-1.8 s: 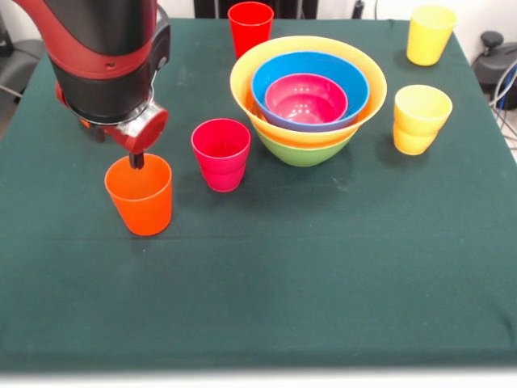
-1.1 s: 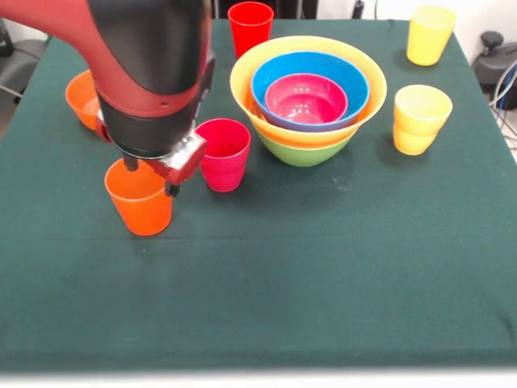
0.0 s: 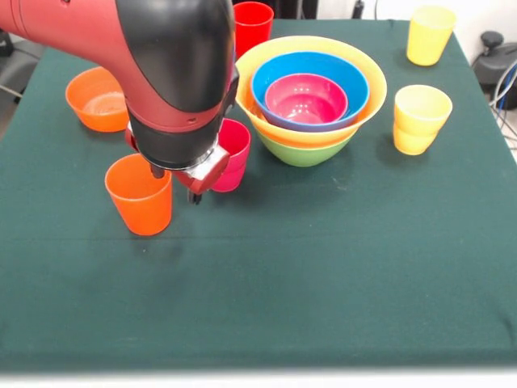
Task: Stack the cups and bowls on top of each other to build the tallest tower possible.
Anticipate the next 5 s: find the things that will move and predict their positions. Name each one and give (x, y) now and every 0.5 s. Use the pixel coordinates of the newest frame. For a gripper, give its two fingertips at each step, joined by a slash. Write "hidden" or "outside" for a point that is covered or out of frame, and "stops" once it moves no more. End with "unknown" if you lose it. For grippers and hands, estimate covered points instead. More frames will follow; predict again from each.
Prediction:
orange cup: (140, 194) (140, 194) (140, 194) (139, 188) (138, 178) (132, 157) (117, 110) (118, 81) (157, 80) (193, 79) (214, 71)
robot gripper: (158, 176)/(194, 202) (147, 179)/(183, 206) (143, 187)/(179, 213) (148, 191)/(174, 210) (154, 194)/(164, 202) (151, 172)/(161, 180) (140, 126)/(151, 133) (145, 101)/(156, 108) (184, 100)/(195, 108) (221, 99)/(232, 106) (241, 90)/(250, 98)

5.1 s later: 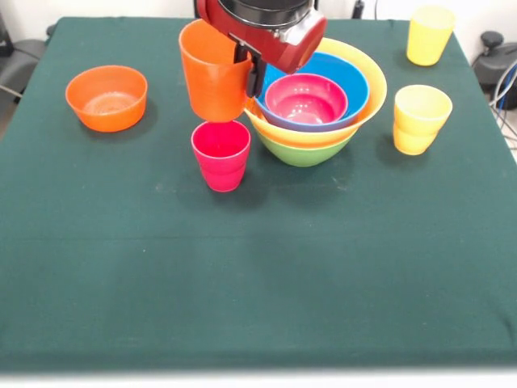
orange cup: (217, 69) (239, 68) (258, 66) (258, 63) (273, 71) (291, 66) (298, 56) (296, 59) (295, 69) (301, 74) (306, 75)
robot gripper: (243, 88)/(253, 95) (263, 86)/(273, 93) (279, 83)/(289, 90) (280, 80)/(290, 87) (294, 87)/(304, 94) (312, 80)/(321, 88) (317, 70)/(326, 77) (314, 72)/(323, 79) (312, 82)/(321, 89) (317, 86)/(326, 94) (321, 87)/(330, 95)

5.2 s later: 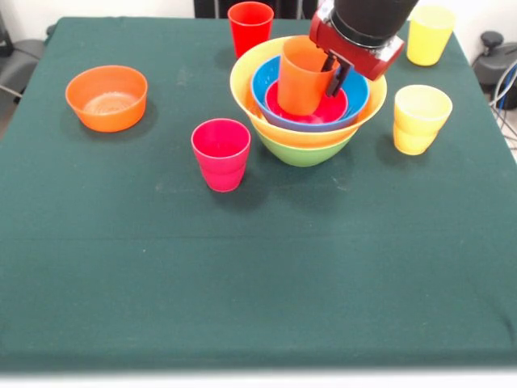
orange cup: (306, 75) (301, 84) (300, 83) (299, 84) (299, 91) stops
robot gripper: (322, 88)/(330, 95) (318, 95)/(327, 103) (316, 95)/(325, 103) (315, 96)/(324, 103) (297, 89)/(325, 112) (293, 87)/(325, 113) (300, 61)/(333, 86) (311, 24)/(345, 52) (306, 19)/(343, 48) (304, 64)/(344, 94) (300, 92)/(337, 121)

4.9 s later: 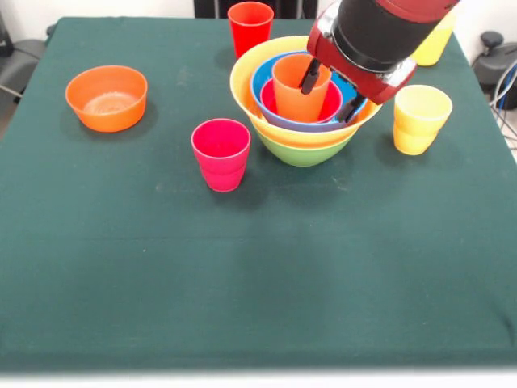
robot gripper: (305, 91)/(342, 120) (259, 96)/(295, 126) (186, 100)/(219, 132) (184, 105)/(217, 137) (184, 112)/(216, 143) (184, 121)/(215, 152) (196, 127)/(227, 158) (209, 130)/(240, 160) (207, 133)/(237, 162) (198, 128)/(228, 158) (198, 127)/(228, 157)

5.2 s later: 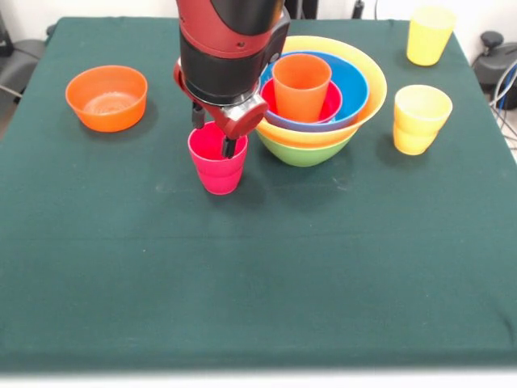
pink cup: (218, 157) (218, 157) (218, 157) (218, 157) (218, 157) (218, 157) (218, 157) (218, 157) (219, 157) (218, 162) (216, 167)
robot gripper: (198, 127)/(228, 157) (199, 127)/(228, 157) (199, 128)/(228, 158) (204, 137)/(235, 167) (217, 149)/(249, 178) (227, 154)/(260, 183) (229, 158)/(260, 186) (228, 165)/(258, 192) (225, 179)/(255, 206) (226, 187)/(246, 206) (229, 194)/(237, 202)

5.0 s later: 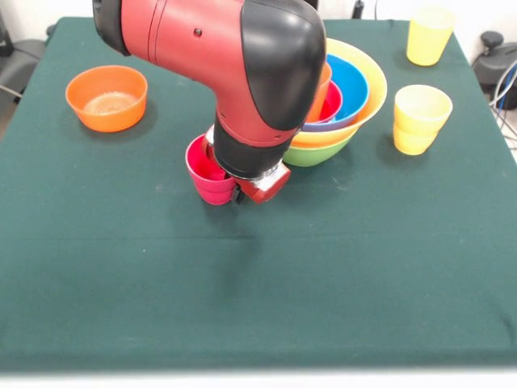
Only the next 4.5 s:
pink cup: (216, 167) (216, 167) (215, 167) (209, 145) (207, 116) (212, 96) (238, 80) (261, 59) (251, 37) (248, 36)
robot gripper: (229, 194)/(237, 202) (229, 194)/(237, 202) (229, 192)/(238, 200) (226, 175)/(235, 183) (226, 149)/(236, 157) (232, 132)/(242, 140) (258, 116)/(268, 124) (280, 95)/(290, 103) (271, 71)/(280, 80) (268, 70)/(278, 78)

